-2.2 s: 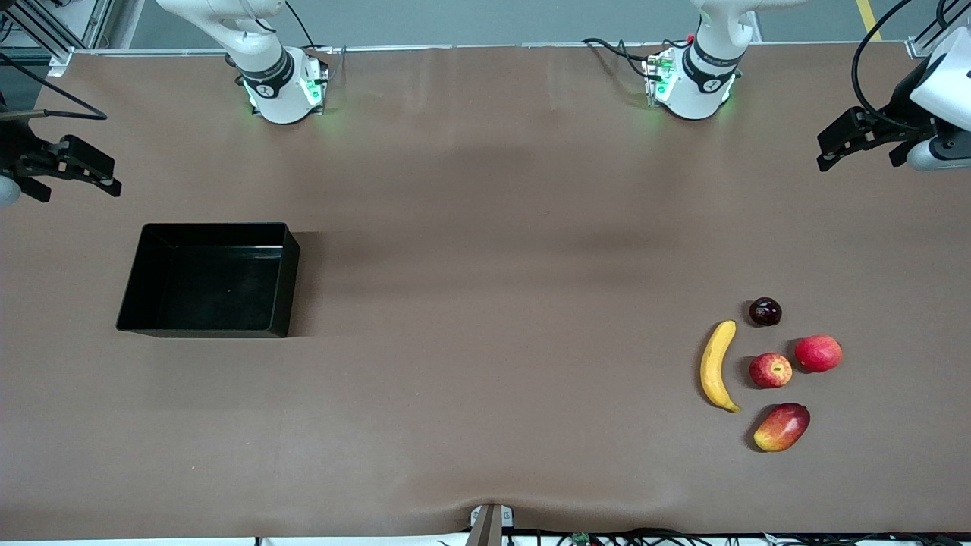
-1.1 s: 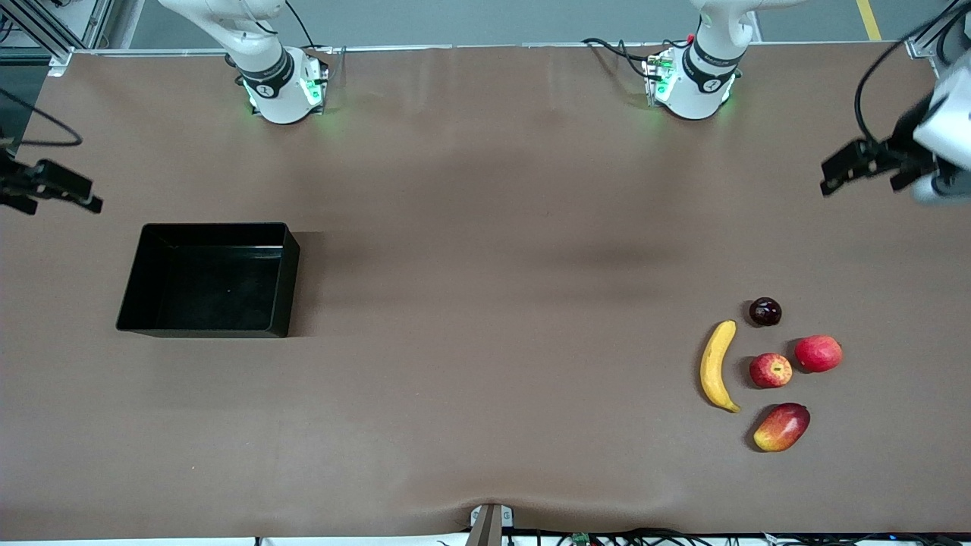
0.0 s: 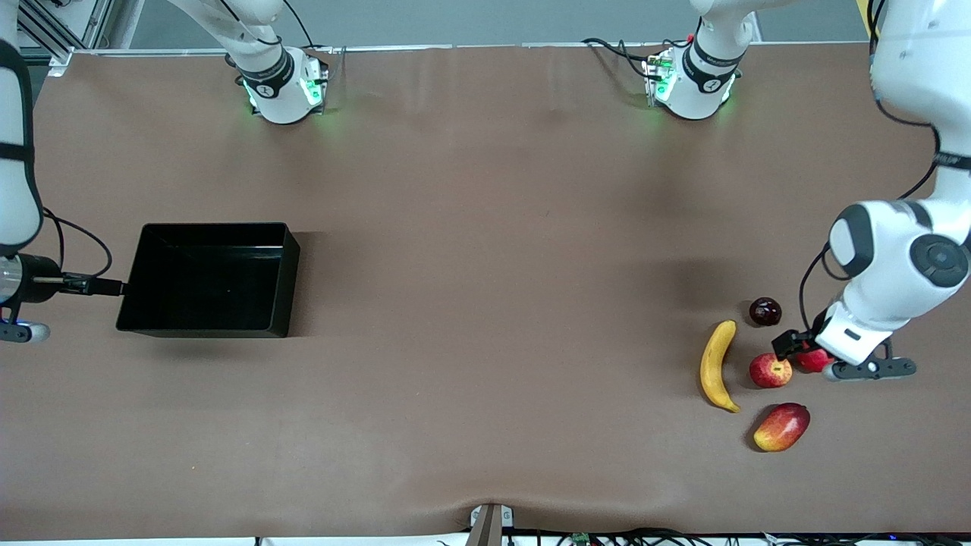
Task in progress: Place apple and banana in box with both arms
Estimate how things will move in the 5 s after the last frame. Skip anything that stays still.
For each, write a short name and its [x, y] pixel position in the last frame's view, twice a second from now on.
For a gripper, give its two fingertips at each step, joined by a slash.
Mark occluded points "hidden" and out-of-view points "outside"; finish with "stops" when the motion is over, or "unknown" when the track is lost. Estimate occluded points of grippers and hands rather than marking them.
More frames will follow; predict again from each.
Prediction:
black box: [209, 281] [209, 281] [209, 281] [206, 278] [259, 281] [342, 288] [467, 280] [495, 281] [516, 282] [529, 284] [529, 284]
red-yellow apple: [771, 370] [771, 370] [771, 370] [768, 368] [763, 335] [759, 288] [669, 268] hidden hidden hidden hidden
robot's left gripper: [780, 358]/[825, 355] [761, 371]/[802, 363] [754, 371]/[788, 361] [750, 370]/[777, 364] [756, 329]/[791, 324] [738, 281]/[776, 276] [649, 263]/[683, 252] [584, 262]/[614, 249] [557, 270]/[584, 257] [546, 274]/[571, 263] [542, 278]/[574, 264]
robot's right gripper: [85, 284]/[126, 289] [100, 284]/[136, 285] [135, 280]/[147, 281] [133, 277]/[135, 277] [157, 280]/[158, 280] [262, 282]/[264, 282] [388, 281]/[391, 281] [448, 279]/[450, 279] [443, 289]/[464, 289] [366, 300]/[410, 303] [204, 295]/[249, 307]

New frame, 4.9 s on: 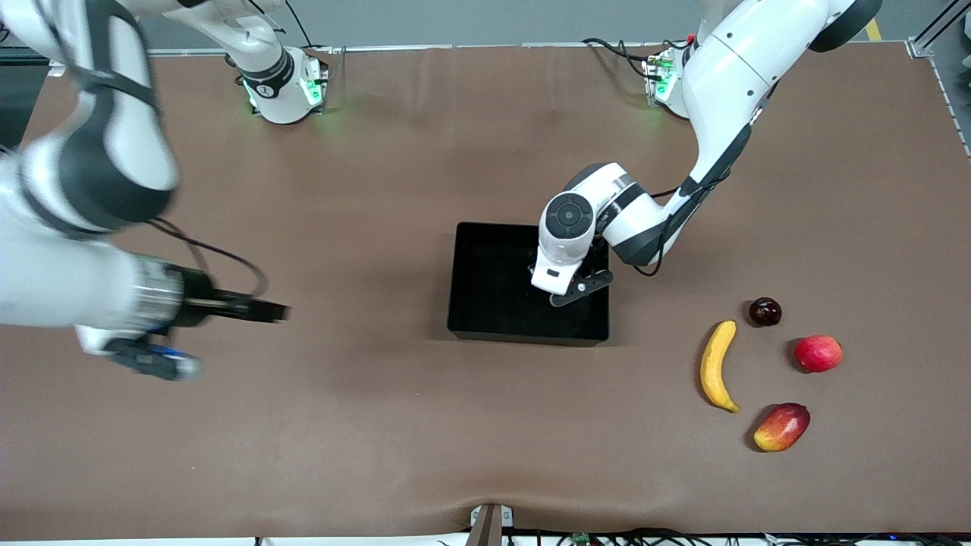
yellow banana: [716, 365] [716, 365] [716, 365] [716, 365] [716, 365] [719, 369] [681, 353] [587, 307] [511, 279] [496, 280] [501, 285]
robot's left gripper: [544, 276]/[572, 263] [572, 294]/[612, 274] [675, 322]/[723, 313] [696, 348]/[738, 352] [703, 359]/[735, 362] [711, 361]/[727, 362] [678, 343]/[696, 346] [565, 289]/[582, 292] [493, 264]/[509, 267] [488, 272]/[501, 275] [491, 283]/[510, 288]
robot's right gripper: [240, 301]/[284, 312] [74, 253]/[134, 265] [38, 192]/[103, 201] [41, 184]/[101, 189] [46, 183]/[105, 187] [58, 184]/[114, 186] [56, 184]/[112, 186] [58, 187]/[115, 188] [62, 189]/[120, 190] [59, 190]/[118, 191] [53, 192]/[116, 193]

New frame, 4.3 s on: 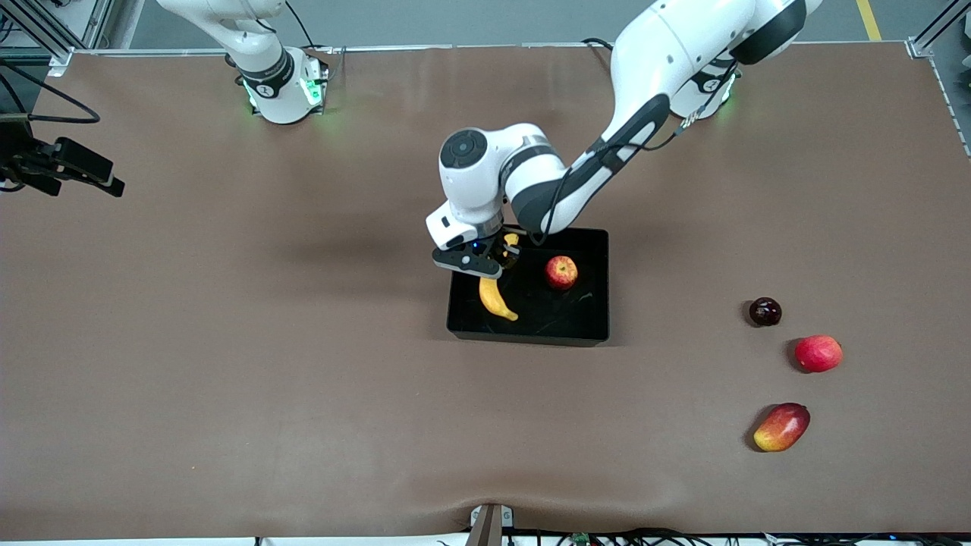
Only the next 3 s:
robot's left gripper: [483, 267]/[498, 271] [493, 280]/[507, 283] [499, 299]/[540, 304] [644, 293]/[702, 285] [769, 284]/[828, 269] [818, 231]/[882, 218] [822, 198]/[886, 190]

